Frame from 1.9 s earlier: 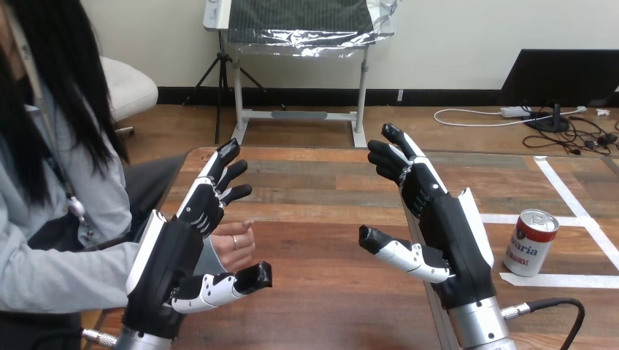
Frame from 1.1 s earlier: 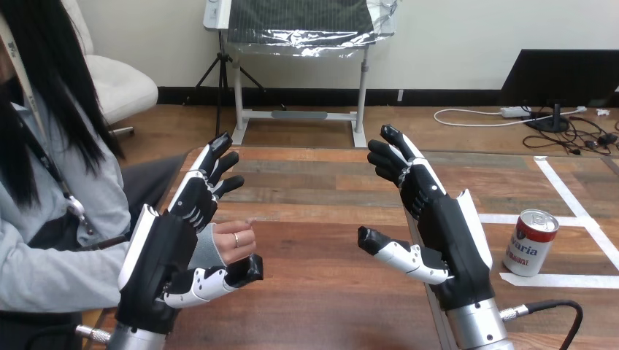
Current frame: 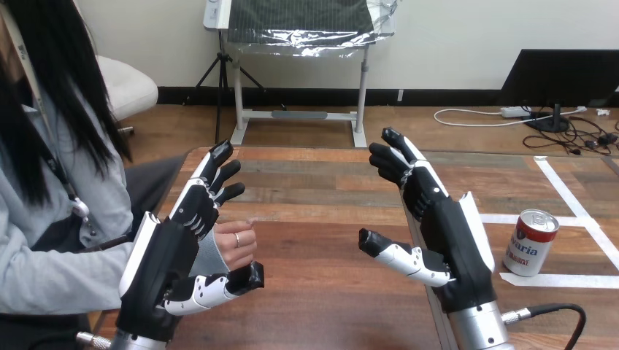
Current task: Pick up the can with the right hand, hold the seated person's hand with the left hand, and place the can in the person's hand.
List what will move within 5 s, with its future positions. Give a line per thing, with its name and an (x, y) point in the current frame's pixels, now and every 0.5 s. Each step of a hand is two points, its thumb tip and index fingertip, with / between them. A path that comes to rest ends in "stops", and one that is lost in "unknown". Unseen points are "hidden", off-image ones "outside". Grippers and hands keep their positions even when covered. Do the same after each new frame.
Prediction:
left robot hand: (260, 275)/(229, 144) (256, 270)/(227, 142) (257, 269)/(226, 142) (261, 270)/(229, 142) (263, 272)/(230, 142) (263, 273)/(232, 142) (261, 274)/(233, 142) (258, 273)/(233, 143) (254, 274)/(228, 143) (250, 276)/(223, 143) (246, 277)/(219, 143)
right robot hand: (363, 238)/(386, 131) (378, 231)/(405, 125) (416, 215)/(454, 109) (454, 195)/(506, 92) (481, 183)/(546, 83) (500, 174)/(576, 78) (512, 167)/(600, 77) (517, 168)/(615, 89) (517, 179)/(612, 113) (516, 190)/(608, 137) (516, 201)/(605, 161)

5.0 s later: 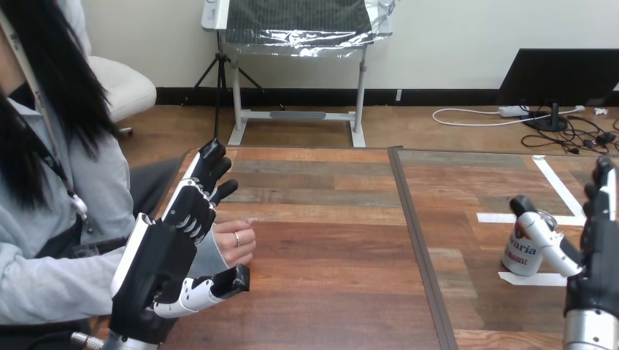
left robot hand: (246, 277)/(219, 143) (246, 281)/(220, 144) (243, 281)/(217, 142) (246, 284)/(221, 144) (246, 286)/(220, 143) (245, 288)/(219, 141) (239, 291)/(214, 140) (235, 293)/(210, 141) (231, 295)/(207, 141) stops
right robot hand: (516, 201)/(605, 161) (506, 213)/(589, 175) (500, 220)/(581, 186) (496, 224)/(574, 191) (493, 229)/(569, 198) (490, 233)/(564, 204) (488, 235)/(562, 207) (488, 234)/(559, 209) (489, 231)/(560, 208) (491, 225)/(563, 201) (490, 224)/(562, 199)

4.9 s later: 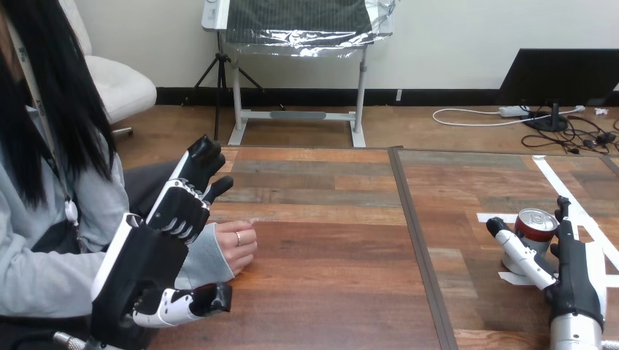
red and white can: (530, 243) (530, 243) (530, 243) (530, 242) (527, 242) (523, 242) (522, 242) (516, 248) (515, 248) (514, 248) (510, 246)
left robot hand: (228, 297)/(207, 139) (221, 296)/(201, 138) (220, 293)/(198, 132) (218, 292)/(195, 129) (215, 297)/(194, 135) (214, 297)/(192, 138) (213, 295)/(192, 137) (214, 296)/(192, 137) (219, 300)/(196, 139) (221, 301)/(198, 140) (223, 306)/(202, 141)
right robot hand: (490, 223)/(562, 198) (490, 224)/(562, 201) (490, 224)/(560, 201) (488, 224)/(559, 201) (483, 225)/(555, 199) (481, 230)/(542, 201) (488, 241)/(539, 211) (494, 242)/(535, 223) (492, 240)/(534, 225) (491, 240)/(533, 225) (485, 239)/(528, 222)

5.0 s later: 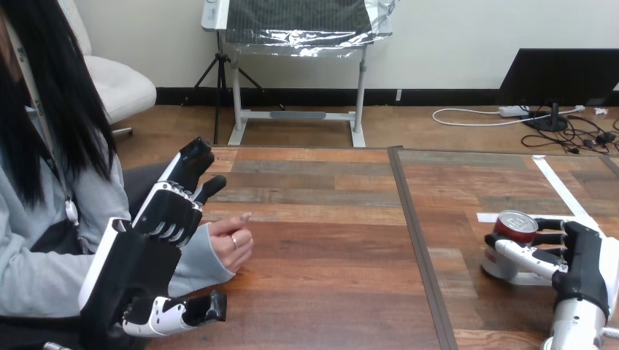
red and white can: (510, 246) (503, 233) (493, 222) (476, 209) (458, 190) (444, 177) (436, 173) (427, 179) (422, 187) (419, 195) (415, 203)
left robot hand: (223, 306)/(202, 141) (240, 309)/(213, 146) (259, 312)/(222, 152) (275, 312)/(228, 157) (278, 312)/(236, 164) (280, 319)/(252, 180) (281, 320)/(259, 189) (277, 319)/(262, 197) (270, 317)/(259, 195) (263, 315)/(256, 190) (253, 300)/(251, 172)
right robot hand: (485, 239)/(528, 222) (479, 229)/(521, 208) (470, 219)/(512, 195) (453, 209)/(495, 182) (435, 195)/(477, 163) (422, 184)/(463, 149) (413, 181)/(454, 144) (406, 187)/(444, 149) (402, 195)/(439, 155) (400, 205)/(435, 163) (398, 212)/(431, 171)

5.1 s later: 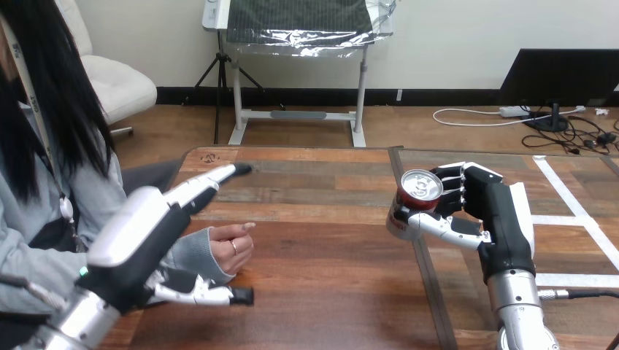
red and white can: (415, 205) (412, 207) (409, 207) (407, 209) (406, 212) (408, 211) (407, 208) (405, 209) (403, 210) (403, 213) (403, 217)
left robot hand: (251, 296)/(250, 168) (237, 278)/(240, 150) (222, 286)/(232, 167) (208, 294)/(223, 185) (195, 305)/(212, 203) (186, 315)/(203, 222) (183, 316)/(197, 226) (186, 312)/(201, 224) (188, 306)/(209, 231) (192, 305)/(208, 238) (196, 303)/(206, 245)
right robot hand: (398, 214)/(430, 172) (396, 216)/(427, 174) (393, 217)/(425, 175) (390, 219)/(423, 177) (389, 222)/(421, 180) (391, 222)/(423, 178) (391, 219)/(424, 175) (389, 219)/(421, 175) (387, 221)/(419, 175) (386, 225)/(418, 179) (386, 229)/(416, 183)
person's hand: (254, 224)/(250, 238) (255, 224)/(251, 238) (257, 225)/(252, 238) (262, 228)/(256, 242) (271, 238)/(263, 250) (277, 247)/(268, 258) (280, 250)/(270, 261) (282, 250)/(273, 261) (285, 249)/(275, 261) (284, 253)/(274, 266) (282, 257)/(273, 272)

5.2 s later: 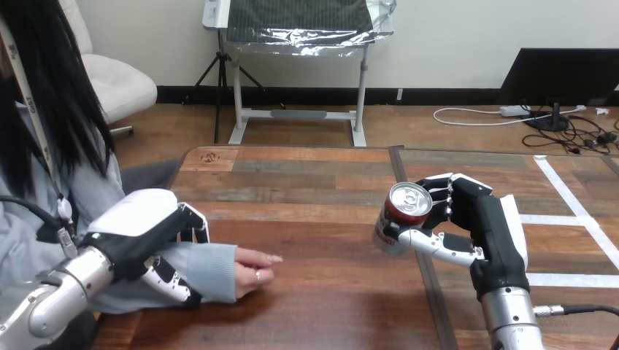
red and white can: (402, 219) (399, 219) (393, 221) (390, 222) (384, 224) (374, 226) (363, 229) (348, 232) (333, 234) (318, 237) (318, 238)
left robot hand: (197, 303)/(206, 248) (197, 308)/(204, 252) (196, 310)/(203, 253) (198, 312)/(204, 253) (200, 312)/(207, 254) (207, 308)/(215, 250) (216, 302)/(226, 244) (224, 299)/(234, 240) (232, 296)/(241, 237) (240, 293)/(249, 234) (242, 294)/(251, 235)
right robot hand: (386, 230)/(416, 185) (383, 231)/(412, 185) (377, 233)/(406, 186) (374, 234)/(403, 187) (368, 235)/(397, 188) (357, 238)/(387, 191) (347, 241)/(376, 192) (332, 244)/(360, 194) (316, 247)/(345, 196) (301, 250)/(329, 197) (302, 252)/(328, 198)
person's hand: (281, 259)/(273, 274) (279, 261)/(271, 276) (275, 255)/(282, 275) (274, 248)/(292, 287) (276, 245)/(301, 297) (284, 240)/(311, 295) (294, 233)/(322, 289) (300, 231)/(327, 282) (306, 228)/(332, 275) (311, 226)/(337, 268) (311, 228)/(337, 269)

